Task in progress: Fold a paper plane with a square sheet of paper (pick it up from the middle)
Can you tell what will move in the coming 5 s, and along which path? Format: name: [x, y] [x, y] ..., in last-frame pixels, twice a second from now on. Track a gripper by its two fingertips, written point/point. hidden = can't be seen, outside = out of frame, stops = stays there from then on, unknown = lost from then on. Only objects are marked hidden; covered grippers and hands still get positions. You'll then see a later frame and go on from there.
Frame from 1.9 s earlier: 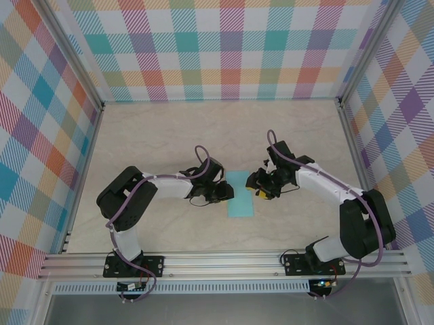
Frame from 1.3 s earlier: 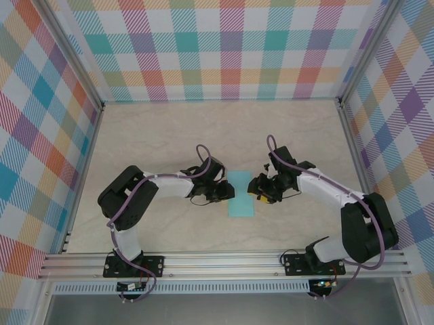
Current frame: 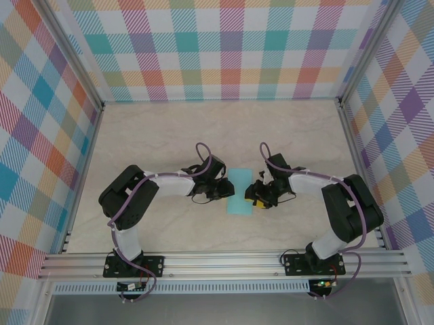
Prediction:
robot's left gripper: [230, 195]/[233, 194] [230, 195]/[233, 194] [230, 195]/[233, 194] [229, 195]/[233, 194] [223, 191]/[230, 190] [217, 197]/[229, 199] [230, 210]/[242, 220] [235, 207]/[245, 218] [237, 208]/[238, 209] [236, 210]/[236, 210] [237, 206]/[237, 206]
robot's right gripper: [246, 199]/[253, 204] [244, 200]/[250, 203] [242, 193]/[249, 198] [242, 189]/[248, 193] [244, 190]/[246, 191] [244, 190]/[244, 191] [243, 190]/[244, 191] [243, 192]/[244, 193] [244, 193]/[246, 194] [248, 189]/[253, 192] [242, 178]/[244, 179]

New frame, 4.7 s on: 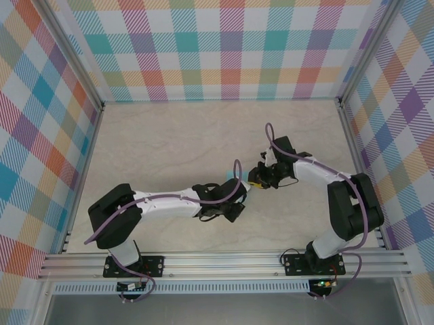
robot's left gripper: [236, 207]/[236, 207] [235, 206]/[235, 206] [231, 201]/[231, 201] stops
robot's right gripper: [247, 182]/[250, 184] [242, 180]/[244, 181] [243, 182]/[244, 183] [243, 182]/[245, 183] [243, 182]/[245, 183] [243, 182]/[245, 183] [244, 180]/[246, 181] [241, 190]/[242, 191] stops

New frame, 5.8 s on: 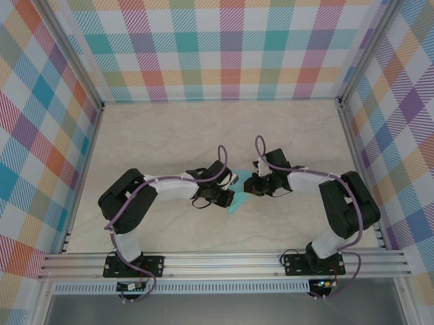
robot's left gripper: [229, 201]/[229, 201] [229, 201]/[229, 201] [229, 201]/[229, 201] [224, 197]/[230, 199] [237, 195]/[240, 195] [240, 203]/[242, 203] [237, 207]/[239, 207] [237, 210]/[239, 210] [234, 214]/[236, 214] [231, 219]/[232, 219] [231, 208]/[233, 208]

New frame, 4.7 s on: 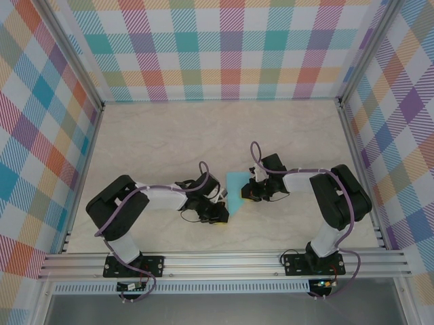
robot's left gripper: [226, 222]/[228, 222] [235, 205]/[237, 205] [232, 210]/[233, 210] [232, 210]/[232, 210] [232, 210]/[232, 210] [232, 210]/[232, 210] [232, 210]/[232, 210] [232, 210]/[232, 210] [221, 209]/[223, 209] [226, 199]/[227, 199] [223, 201]/[224, 201]
robot's right gripper: [241, 197]/[242, 197] [241, 197]/[242, 197] [241, 193]/[242, 193] [238, 207]/[239, 207] [236, 203]/[237, 203] [237, 202]/[237, 203] [243, 194]/[244, 194] [253, 186]/[254, 187] [251, 185]/[257, 188] [247, 192]/[254, 196] [243, 195]/[250, 199]

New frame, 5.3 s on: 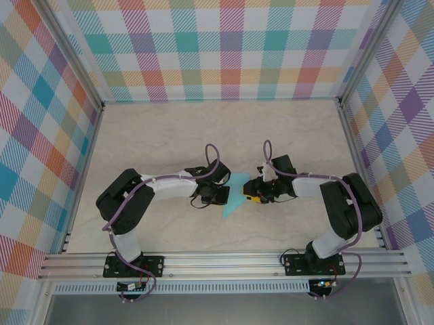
robot's left gripper: [224, 201]/[224, 201] [223, 201]/[224, 201] [223, 201]/[224, 201] [220, 200]/[224, 200] [220, 199]/[228, 200] [224, 207]/[234, 210] [224, 205]/[234, 209] [223, 205]/[230, 208] [224, 206]/[226, 207] stops
robot's right gripper: [241, 194]/[247, 197] [244, 191]/[251, 194] [242, 192]/[247, 195] [239, 192]/[244, 195] [239, 193]/[242, 195] [238, 192]/[242, 194] [238, 190]/[241, 193] [238, 189]/[241, 192] [238, 190]/[242, 192] [241, 183]/[248, 186] [244, 185]/[251, 188]

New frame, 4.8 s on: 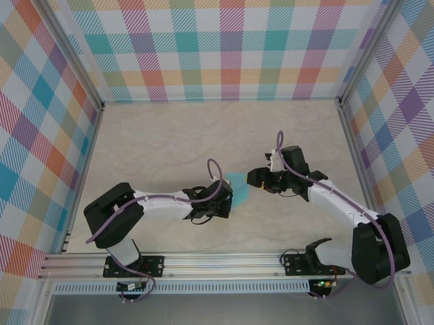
robot's right gripper: [245, 180]/[253, 184] [239, 192]/[243, 194] [229, 190]/[231, 191] [228, 188]/[231, 190] [229, 187]/[231, 189] [227, 189]/[229, 190] [225, 187]/[227, 189] stops

